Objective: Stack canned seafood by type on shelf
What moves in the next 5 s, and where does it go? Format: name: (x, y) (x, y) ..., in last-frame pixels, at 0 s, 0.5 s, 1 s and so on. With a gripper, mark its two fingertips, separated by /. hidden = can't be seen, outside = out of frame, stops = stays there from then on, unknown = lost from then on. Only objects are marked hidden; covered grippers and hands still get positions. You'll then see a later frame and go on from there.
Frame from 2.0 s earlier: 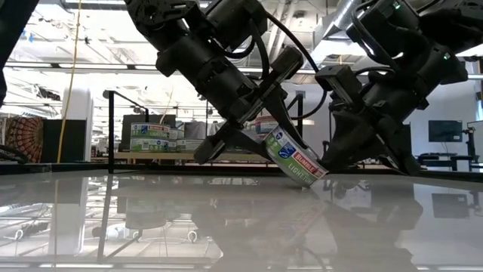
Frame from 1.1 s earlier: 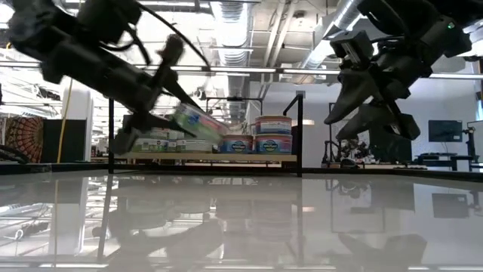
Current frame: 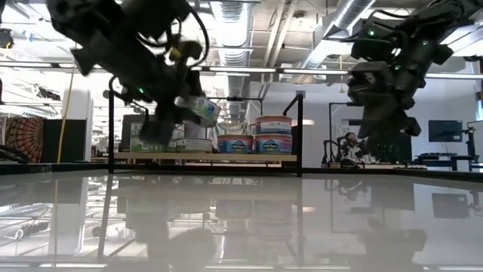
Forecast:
green Bumble Bee tuna can: (198, 110) (205, 113) (196, 122) (195, 125) stops
robot's left gripper: (200, 116)/(203, 103) (208, 116)/(211, 106) (199, 125)/(202, 115) (199, 133)/(201, 122) (198, 132)/(200, 122) (197, 136)/(200, 118) (203, 138)/(205, 120) (199, 125)/(203, 108) (199, 135)/(205, 119) (198, 137)/(205, 121) (198, 131)/(206, 116)
robot's right gripper: (357, 139)/(365, 148) (370, 134)/(375, 142) (374, 136)/(378, 143) (374, 137)/(378, 143) (379, 139)/(383, 145) (381, 140)/(385, 146) (384, 141)/(388, 147) (384, 141)/(389, 147) (378, 138)/(382, 145) stops

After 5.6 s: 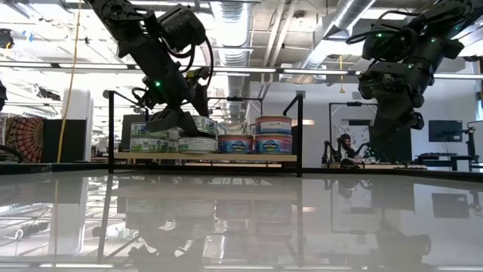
robot's left gripper: (198, 135)/(207, 120) (200, 133)/(209, 118) (193, 126)/(202, 111) (185, 126)/(198, 113) (192, 137)/(203, 122) (185, 139)/(196, 124) (181, 139)/(193, 124) (190, 127)/(202, 111) (205, 101)/(223, 81) (197, 98)/(213, 79) (184, 84)/(195, 62)
robot's right gripper: (372, 136)/(377, 143) (372, 136)/(377, 143) (372, 136)/(377, 143) (370, 135)/(375, 142) (369, 134)/(374, 141) (372, 136)/(377, 143) (372, 136)/(378, 143) (379, 137)/(384, 144) (381, 136)/(386, 143) (387, 132)/(396, 141) (407, 129)/(419, 139)

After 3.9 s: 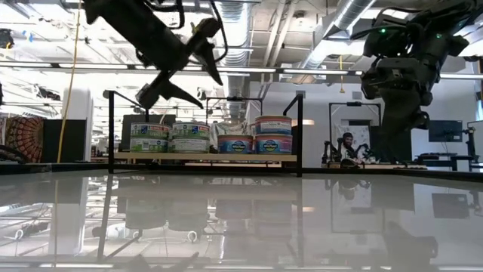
robot's left gripper: (204, 104)/(220, 84) (202, 98)/(218, 79) (186, 88)/(198, 68) (178, 76)/(187, 52) (181, 78)/(191, 57) (181, 79)/(191, 57) (181, 78)/(192, 57) (181, 78)/(192, 57) (181, 79)/(192, 57) (175, 85)/(185, 67) (170, 90)/(179, 74)
robot's right gripper: (381, 136)/(385, 144) (384, 133)/(392, 141) (404, 130)/(415, 140) (410, 126)/(423, 137) (408, 126)/(421, 136) (408, 126)/(421, 136) (408, 126)/(421, 136) (407, 125)/(420, 135) (404, 122)/(417, 133) (449, 99)/(461, 111) outside

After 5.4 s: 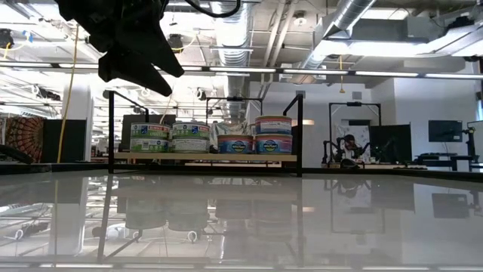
blue and pink salmon can: hidden (452, 178) (339, 172) (329, 172) (329, 172) (329, 172) (329, 172) (329, 172) (329, 172) (318, 172) (306, 172)
robot's left gripper: (171, 90)/(181, 74) (172, 89)/(182, 72) (176, 92)/(189, 77) (177, 93)/(191, 78) (175, 95)/(191, 77) (211, 95)/(234, 74) (252, 108)/(280, 87) (256, 111)/(284, 88) (253, 115)/(282, 92) (245, 123)/(276, 100) (231, 131)/(264, 108)
robot's right gripper: outside (461, 179)/(459, 178) (333, 155)/(333, 155) (297, 75)/(299, 79) (381, 66)/(382, 73) (387, 98)/(390, 102) (384, 137)/(387, 139) (368, 142)/(377, 151) (344, 144)/(362, 157) (331, 155)/(349, 170) (322, 159)/(329, 165)

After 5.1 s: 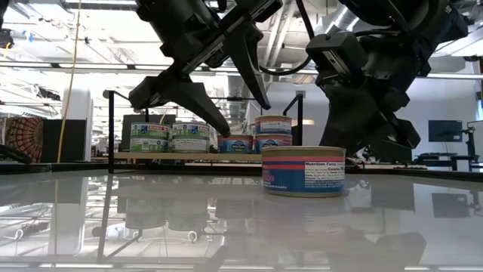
blue and pink salmon can: (303, 172) (303, 172) (302, 172) (305, 172) (307, 169) (309, 162) (310, 158) (312, 155) (318, 153) (342, 153) (341, 153)
robot's left gripper: (231, 131)/(264, 108) (231, 131)/(264, 108) (234, 129)/(268, 104) (235, 151)/(269, 121) (235, 164)/(266, 132) (243, 158)/(274, 124) (242, 160)/(272, 127) (237, 166)/(280, 119) (212, 165)/(260, 121) (228, 123)/(270, 73) (201, 117)/(251, 56)
robot's right gripper: (322, 159)/(329, 165) (322, 158)/(328, 164) (321, 158)/(327, 164) (323, 159)/(326, 162) (324, 161)/(327, 163) (329, 164)/(330, 165) (332, 166)/(333, 167) (333, 168)/(334, 169) (335, 168)/(336, 169) (329, 162)/(330, 163) (336, 150)/(337, 152)

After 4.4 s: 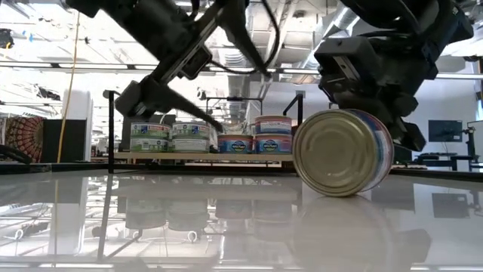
blue and pink salmon can: (343, 153) (341, 153) (340, 153) (339, 153) (339, 153) (331, 149) (312, 139) (271, 99) (232, 44) (201, 28) (205, 52)
robot's left gripper: (224, 126)/(267, 78) (204, 121)/(255, 62) (205, 116)/(252, 56) (203, 117)/(251, 56) (200, 120)/(248, 61) (198, 123)/(246, 66) (160, 146)/(211, 98) (109, 121)/(137, 73) (91, 108)/(108, 65) (90, 108)/(103, 65) (82, 110)/(94, 65)
robot's right gripper: (335, 168)/(336, 169) (327, 144)/(328, 145) (350, 131)/(351, 133) (353, 103)/(356, 110) (349, 67)/(348, 107) (341, 112)/(338, 144) (323, 137)/(328, 149) (255, 79)/(270, 96) (225, 36)/(242, 52) (177, 8)/(196, 21) (199, 50)/(209, 44)

